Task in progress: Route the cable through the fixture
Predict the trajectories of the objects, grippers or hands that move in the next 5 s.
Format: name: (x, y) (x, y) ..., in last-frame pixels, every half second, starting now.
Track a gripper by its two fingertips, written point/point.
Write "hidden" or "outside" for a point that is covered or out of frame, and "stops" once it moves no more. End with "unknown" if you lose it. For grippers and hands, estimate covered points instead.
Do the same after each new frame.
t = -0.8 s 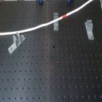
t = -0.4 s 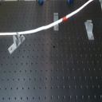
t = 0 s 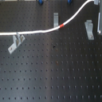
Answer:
white cable with red band: (53, 29) (53, 28) (53, 27) (53, 27) (52, 29) (54, 24) (53, 25) (52, 26) (52, 27) (52, 28) (52, 28)
robot gripper: (96, 4)/(100, 4) (89, 6)/(93, 7) (81, 9)/(86, 10) (76, 14)/(80, 15) (75, 19)/(80, 21) (75, 11)/(80, 13) (74, 16)/(79, 17) (73, 18)/(79, 19) (74, 19)/(79, 20) (73, 20)/(78, 22) (70, 21)/(75, 22)

